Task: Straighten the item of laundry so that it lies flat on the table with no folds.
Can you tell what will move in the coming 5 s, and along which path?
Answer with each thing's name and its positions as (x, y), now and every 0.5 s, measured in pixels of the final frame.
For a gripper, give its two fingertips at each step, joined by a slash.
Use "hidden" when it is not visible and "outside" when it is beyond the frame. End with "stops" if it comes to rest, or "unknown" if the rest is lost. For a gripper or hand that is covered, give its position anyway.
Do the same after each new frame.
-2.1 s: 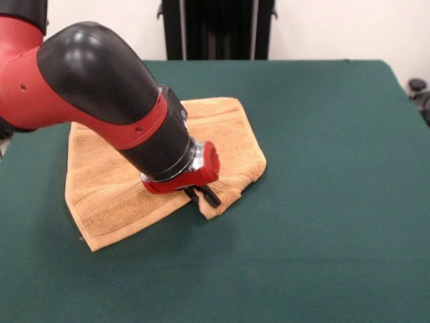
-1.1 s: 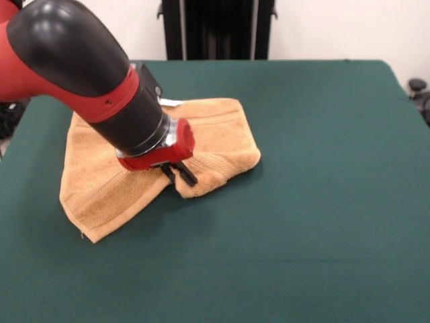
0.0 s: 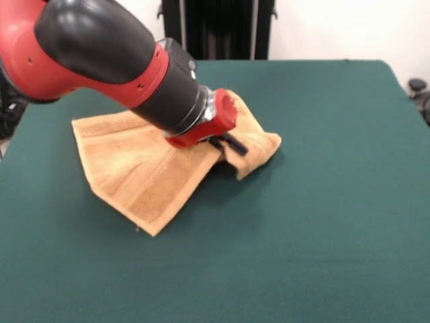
orange towel: (172, 154) (182, 152) (191, 155) (200, 159) (216, 164) (223, 167) (225, 169) (222, 170) (216, 168) (199, 171) (190, 172)
gripper: (244, 155)/(244, 155) (258, 139)/(258, 139) (271, 142)/(271, 142) (287, 149)/(287, 149) (312, 156)/(312, 156) (326, 156)/(326, 156) (328, 161)/(328, 161) (319, 166)/(319, 167) (273, 177)/(273, 177) (219, 196)/(219, 196) (211, 202)/(211, 202)

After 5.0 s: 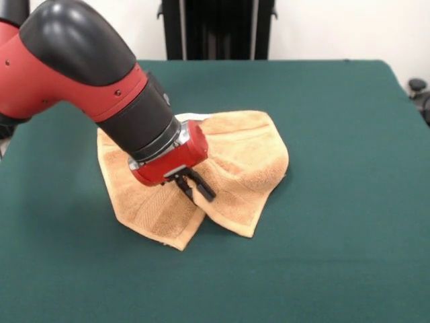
gripper: (211, 202)/(211, 202) (211, 205)/(211, 205) (212, 211)/(212, 211) (224, 212)/(199, 223) (224, 212)/(199, 223) (224, 187)/(197, 199) (214, 86)/(180, 103) (242, 60)/(205, 78) (288, 66)/(255, 84) (293, 96)/(261, 111) (256, 151)/(227, 164)

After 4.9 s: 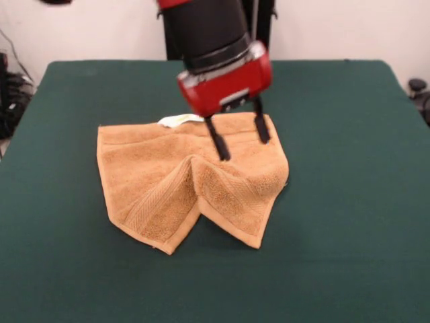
gripper: (270, 140)/(240, 153) (206, 175)/(177, 186) (182, 200)/(151, 211) (199, 213)/(170, 228) (208, 214)/(179, 230) (212, 217)/(185, 232) (203, 213)/(177, 227) (201, 210)/(175, 225) (210, 208)/(184, 223) (271, 215)/(246, 230) (321, 202)/(298, 218)

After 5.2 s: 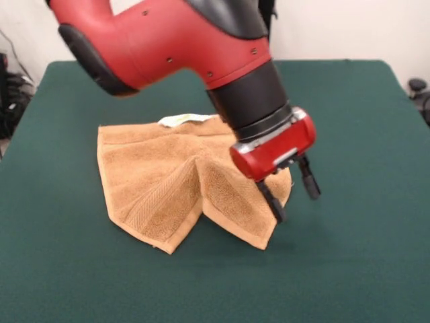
gripper: (318, 200)/(293, 217) (280, 198)/(255, 214) (296, 182)/(273, 198) (315, 180)/(293, 197) (358, 179)/(337, 196) (359, 172)/(338, 189) (288, 155)/(263, 172) (232, 150)/(208, 166) (228, 171)/(204, 186) (232, 177)/(209, 192) (247, 185)/(224, 200)

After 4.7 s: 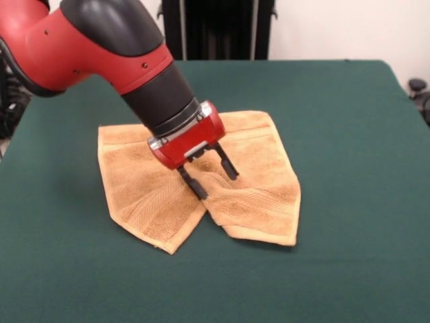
gripper: (237, 180)/(214, 196) (255, 186)/(231, 202) (266, 186)/(242, 202) (274, 184)/(250, 201) (239, 161)/(214, 177) (170, 144)/(145, 158) (107, 175)/(78, 187) (86, 204)/(53, 216) (96, 217)/(62, 229) (126, 227)/(93, 239) (137, 230)/(105, 243)

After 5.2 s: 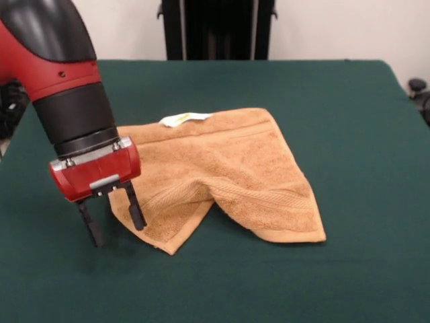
gripper: (144, 231)/(114, 244) (183, 218)/(157, 231) (205, 218)/(180, 230) (174, 219)/(145, 227) (122, 223)/(90, 230) (142, 237)/(113, 246) (178, 234)/(152, 243) (146, 231)/(116, 236) (81, 202)/(50, 203) (67, 194)/(38, 195) (96, 182)/(68, 184)

